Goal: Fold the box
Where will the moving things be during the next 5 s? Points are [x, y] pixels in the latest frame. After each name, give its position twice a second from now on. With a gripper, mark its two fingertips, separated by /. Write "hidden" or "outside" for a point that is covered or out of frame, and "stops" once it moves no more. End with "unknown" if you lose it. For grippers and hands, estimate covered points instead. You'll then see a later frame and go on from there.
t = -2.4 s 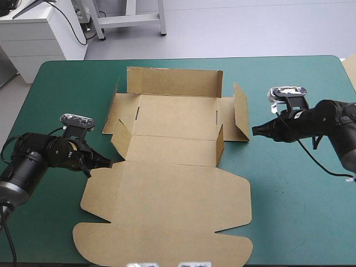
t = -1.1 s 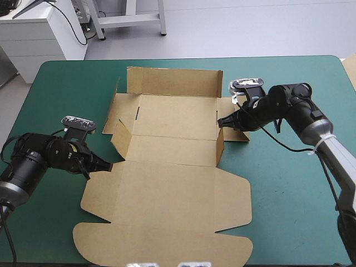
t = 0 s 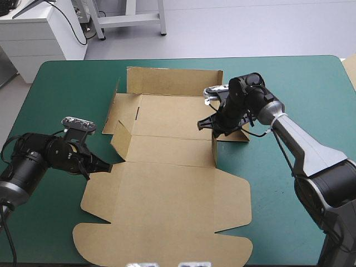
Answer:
brown cardboard box: [169, 172] [169, 172] [169, 172] [169, 172] [180, 174] [194, 175] [177, 186] [175, 190] stops
left gripper: [71, 158]/[101, 166] [71, 158]/[101, 165] [71, 157]/[101, 165] [70, 157]/[100, 166] [72, 155]/[102, 162] [74, 151]/[106, 158] [75, 151]/[107, 157] [75, 151]/[107, 157] [75, 151]/[107, 157] [64, 153]/[96, 157] [47, 155]/[78, 158]
right gripper: [215, 136]/[236, 131] [215, 134]/[236, 129] [215, 133]/[234, 130] [215, 142]/[227, 139] [213, 135]/[220, 132] [210, 124]/[213, 121] [186, 126]/[187, 123] [180, 131]/[182, 125] [192, 122]/[196, 105] [220, 120]/[230, 102] [254, 123]/[273, 112]

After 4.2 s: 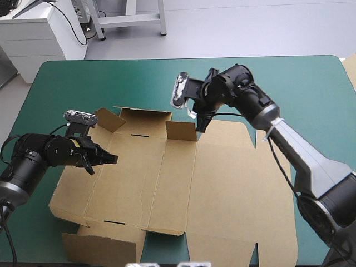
brown cardboard box: [175, 191] [175, 191] [175, 191] [175, 191] [175, 191] [176, 191] [178, 191] [180, 187] [205, 173] [206, 181] [207, 185]
left gripper: [75, 151]/[107, 157] [58, 153]/[89, 158] [41, 155]/[72, 159] [38, 160]/[66, 163] [52, 170]/[72, 174] [70, 181]/[81, 186] [82, 182]/[87, 183] [88, 173]/[91, 175] [122, 127]/[125, 130] [163, 102]/[164, 106] [183, 106]/[184, 109]
right gripper: [197, 118]/[203, 96] [232, 121]/[246, 105] [267, 124]/[289, 115] [280, 124]/[305, 118] [279, 123]/[304, 117] [279, 123]/[304, 117] [279, 123]/[304, 116] [279, 123]/[304, 116] [278, 122]/[303, 116] [278, 122]/[303, 115] [278, 117]/[303, 112]

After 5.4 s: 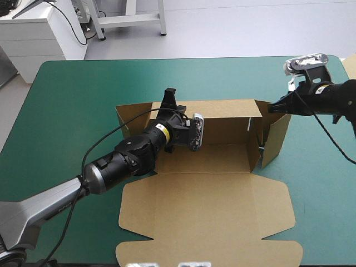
left gripper: [183, 106]/[185, 109] [187, 110]/[189, 112] [185, 114]/[187, 116] [185, 114]/[187, 116] [185, 114]/[187, 116] [185, 113]/[187, 116] [185, 113]/[187, 116] [184, 113]/[186, 116] [181, 113]/[183, 115] [183, 113]/[186, 126] [176, 106]/[185, 139]
right gripper: [278, 108]/[305, 103] [274, 102]/[300, 100] [274, 105]/[296, 102] [275, 118]/[286, 118] [267, 132]/[277, 128] [262, 146]/[272, 139] [261, 153]/[277, 147] [252, 145]/[264, 140] [249, 136]/[256, 134] [247, 130]/[252, 129] [245, 126]/[250, 125]

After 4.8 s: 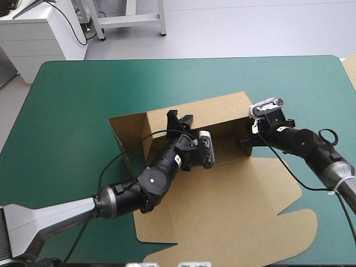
brown cardboard box: [212, 181] [211, 181] [208, 181] [201, 181] [202, 179] [201, 179] [199, 179] [201, 176] [209, 161] [202, 153] [195, 146]
left gripper: [190, 116]/[196, 147] [160, 94]/[174, 129] [117, 79]/[140, 111] [34, 92]/[72, 103] [26, 111]/[58, 116] [32, 114]/[61, 119] [37, 116]/[64, 122] [50, 117]/[69, 123] [83, 109]/[85, 114] [109, 101]/[109, 105] [133, 93]/[133, 97]
right gripper: [246, 128]/[250, 127] [244, 125]/[249, 124] [244, 123]/[248, 122] [244, 124]/[248, 123] [235, 119]/[240, 118] [234, 121]/[238, 120] [232, 123]/[236, 122] [235, 119]/[239, 118] [247, 102]/[251, 101] [241, 92]/[246, 91] [236, 83]/[240, 82]

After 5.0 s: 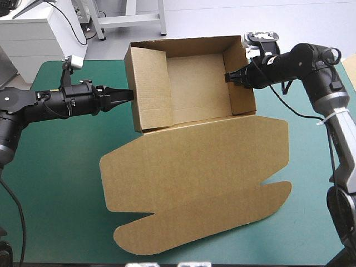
brown cardboard box: [195, 146] [195, 149] [189, 150] [177, 151] [177, 155] [178, 168] [178, 183] [179, 186] [183, 181] stops
left gripper: [133, 93]/[133, 97] [136, 99]/[136, 103] [136, 104]/[136, 108] [128, 106]/[132, 110] [113, 108]/[127, 113] [118, 118]/[131, 121] [126, 136]/[133, 137] [130, 139]/[137, 140] [125, 132]/[139, 136] [106, 106]/[129, 107] [67, 131]/[97, 133]
right gripper: [236, 83]/[240, 82] [233, 85]/[238, 84] [226, 88]/[231, 87] [217, 93]/[221, 92] [218, 97]/[222, 95] [221, 111]/[226, 110] [220, 128]/[225, 127] [219, 130]/[229, 128] [218, 125]/[236, 121] [223, 117]/[243, 112] [222, 119]/[241, 116]

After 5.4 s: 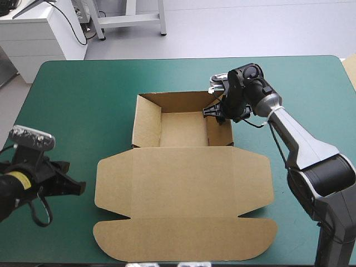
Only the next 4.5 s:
brown cardboard box: [184, 180] [187, 179] [214, 164] [251, 161] [287, 158] [309, 156] stops
left gripper: [31, 161]/[67, 165] [19, 194]/[59, 201] [14, 204]/[55, 211] [15, 204]/[57, 211] [17, 204]/[59, 212] [24, 202]/[64, 212] [42, 206]/[76, 218] [47, 210]/[79, 224] stops
right gripper: [220, 122]/[238, 121] [226, 123]/[231, 123] [253, 111]/[258, 110] outside outside [350, 113]/[355, 114] [324, 166]/[352, 167] [305, 208]/[345, 208] [302, 217]/[341, 216] [301, 219]/[340, 217]

